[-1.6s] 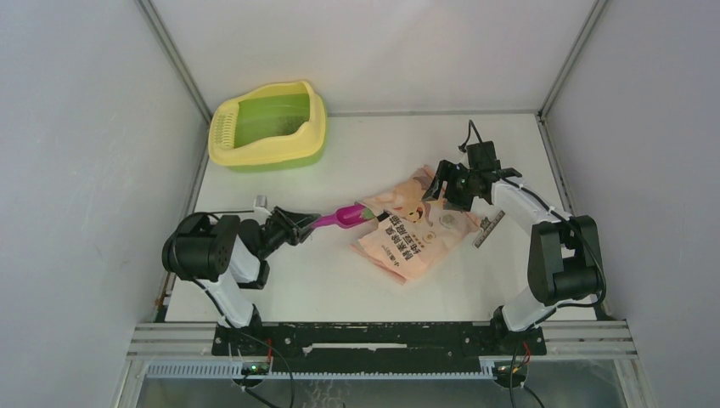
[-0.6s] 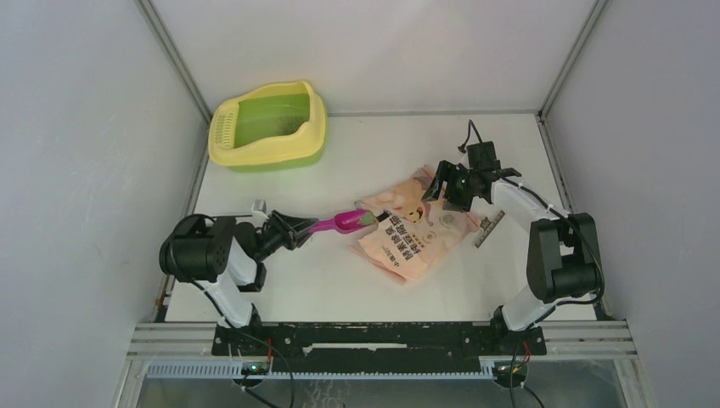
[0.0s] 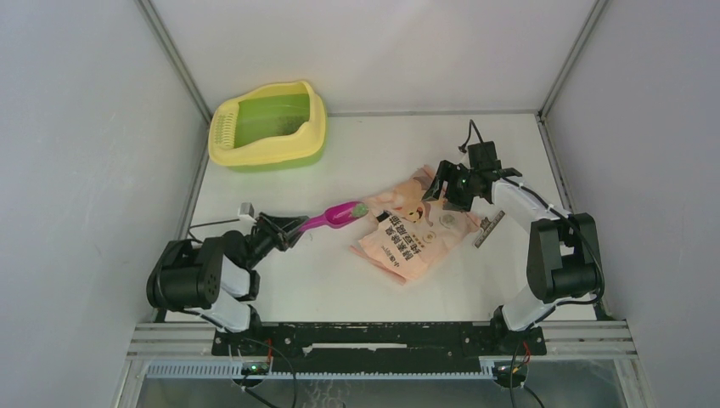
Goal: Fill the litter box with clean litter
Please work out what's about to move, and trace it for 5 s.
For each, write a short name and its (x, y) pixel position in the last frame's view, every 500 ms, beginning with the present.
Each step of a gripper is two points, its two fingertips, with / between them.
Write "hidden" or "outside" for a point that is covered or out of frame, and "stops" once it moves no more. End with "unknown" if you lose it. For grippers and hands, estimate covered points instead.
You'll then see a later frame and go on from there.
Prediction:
magenta litter scoop: (338, 216) (314, 169) (291, 121) (265, 98) (261, 107) (266, 116) (300, 171) (340, 216) (350, 214) (349, 219) (347, 221)
robot's left gripper: (308, 220)/(307, 216) (299, 192)/(297, 188) (272, 126)/(269, 122) (243, 112)/(244, 106) (263, 93)/(268, 89) (254, 105)/(261, 103) (283, 160)/(288, 157) (319, 216)/(322, 212) (325, 210)/(327, 206) (321, 211)/(324, 208) (319, 218)/(322, 214)
robot's right gripper: (423, 199)/(442, 207) (423, 199)/(442, 207) (421, 201)/(440, 208) (420, 202)/(439, 210) (420, 200)/(439, 208) (420, 200)/(438, 208) (432, 193)/(450, 202) (440, 180)/(458, 191) (440, 183)/(457, 194) (445, 182)/(462, 194) (446, 179)/(463, 191)

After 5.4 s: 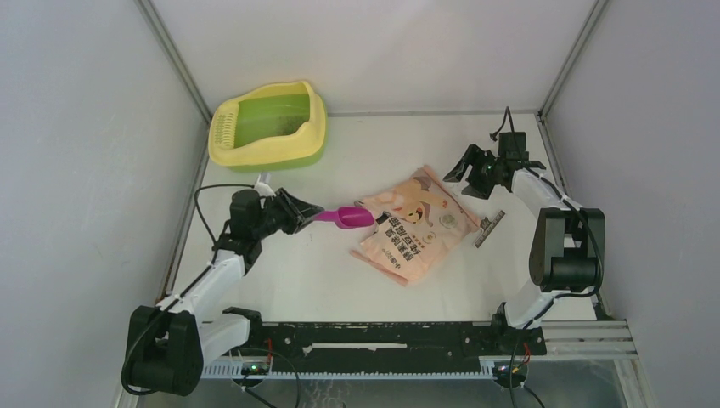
magenta litter scoop: (347, 218) (347, 218) (347, 218) (348, 219) (354, 216) (362, 214) (374, 215) (383, 213) (392, 209) (406, 202) (410, 201)
pink cat litter bag: (416, 227) (416, 227) (416, 227) (416, 227) (417, 225) (417, 223) (417, 224) (418, 223) (419, 222) (422, 216) (424, 214)
robot's left gripper: (319, 213)/(322, 209) (321, 216)/(324, 212) (323, 214)/(325, 210) (320, 216)/(322, 212) (324, 213)/(325, 209) (338, 217)/(340, 213) (359, 207)/(362, 203) (369, 209)/(372, 205) (376, 202)/(379, 198) (391, 196)/(393, 192) (398, 193)/(399, 190)
robot's right gripper: (446, 179)/(463, 191) (446, 178)/(462, 190) (445, 178)/(461, 190) (445, 179)/(461, 191) (444, 180)/(460, 191) (443, 180)/(459, 192) (443, 175)/(457, 186) (434, 184)/(451, 195) stops

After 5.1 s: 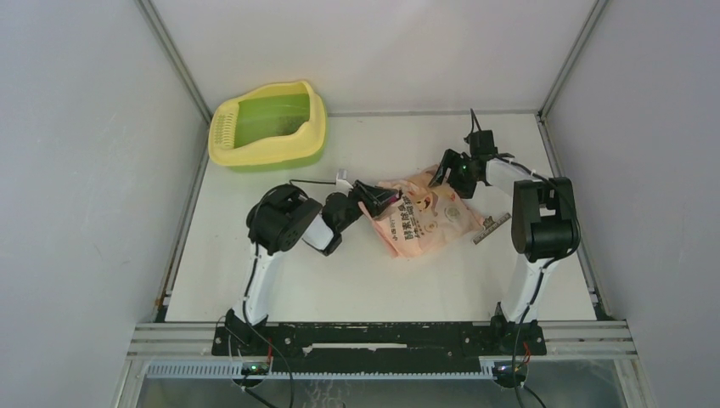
magenta litter scoop: (411, 201) (399, 206) (386, 211) (373, 217) (359, 223) (348, 229) (342, 227) (336, 223) (329, 211) (317, 187) (303, 152)
pink cat litter bag: (424, 214) (422, 219) (419, 224) (417, 227) stops
robot's left gripper: (397, 194)/(398, 191) (389, 198)/(390, 194) (370, 204)/(371, 201) (346, 219)/(347, 216) (324, 228)/(325, 225) (318, 228)/(318, 224) (311, 227)/(311, 223) (305, 227)/(305, 223) (297, 220)/(296, 216) (288, 198)/(287, 194) (277, 167)/(274, 163)

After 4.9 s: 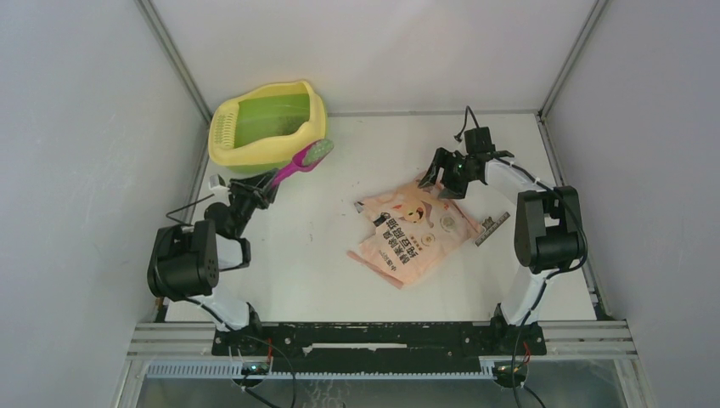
magenta litter scoop: (306, 159) (288, 121) (270, 105) (250, 106) (276, 143) (304, 182) (331, 221) (345, 211) (345, 217) stops
robot's left gripper: (279, 172)/(277, 168) (264, 133)/(261, 129) (249, 122)/(248, 117) (234, 107)/(237, 102) (242, 109)/(248, 106) (237, 103)/(245, 99) (307, 213)/(311, 210) (317, 206)/(320, 203) (316, 215)/(318, 211) stops
robot's right gripper: (419, 187)/(437, 196) (418, 187)/(436, 196) (418, 188)/(436, 197) (419, 188)/(437, 197) (422, 188)/(440, 198) (424, 187)/(442, 197) (429, 182)/(448, 193) stops

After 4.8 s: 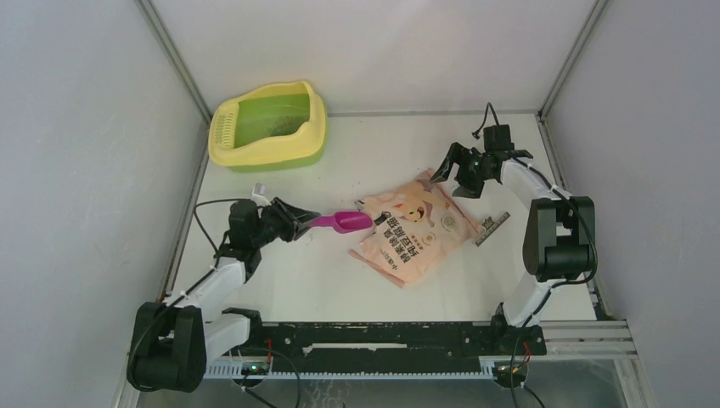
magenta litter scoop: (344, 222) (345, 219) (343, 222) (340, 220) (342, 216) (346, 217) (355, 216) (370, 214) (385, 211) (399, 208) (399, 208)
robot's left gripper: (317, 219)/(319, 214) (316, 217)/(318, 212) (315, 220)/(317, 215) (312, 218)/(314, 214) (314, 215)/(315, 210) (316, 218)/(317, 213) (327, 220)/(328, 215) (353, 211)/(355, 207) (373, 205)/(376, 201) (388, 204)/(390, 200) (390, 201)/(391, 197)
robot's right gripper: (432, 181)/(453, 193) (432, 181)/(453, 193) (432, 182)/(452, 194) (432, 182)/(452, 194) (432, 182)/(452, 194) (432, 181)/(452, 194) (432, 181)/(452, 194) (442, 184)/(463, 197) stops

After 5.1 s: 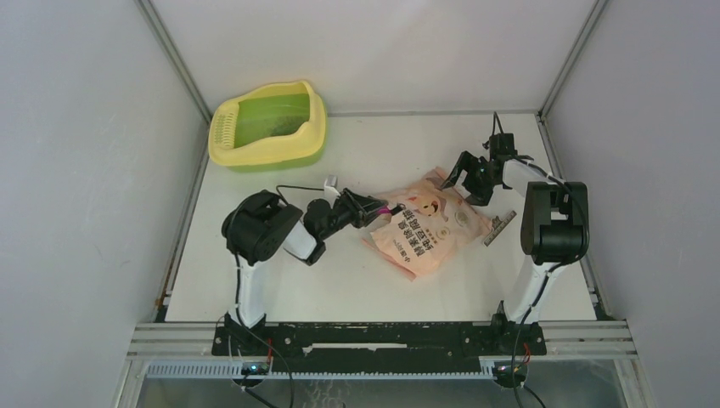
magenta litter scoop: (398, 208) (374, 216) (368, 221) (365, 224) (380, 217) (397, 209) (414, 202) (419, 203) (398, 209) (369, 217) (357, 228)
robot's left gripper: (386, 204)/(387, 201) (354, 213)/(355, 209) (330, 222)/(330, 219) (336, 223)/(337, 220) (364, 213)/(365, 209) (381, 205)/(383, 201) (398, 198)/(400, 195) (404, 199)/(405, 196) (384, 205)/(384, 201) (348, 214)/(348, 210) (332, 228)/(332, 224)

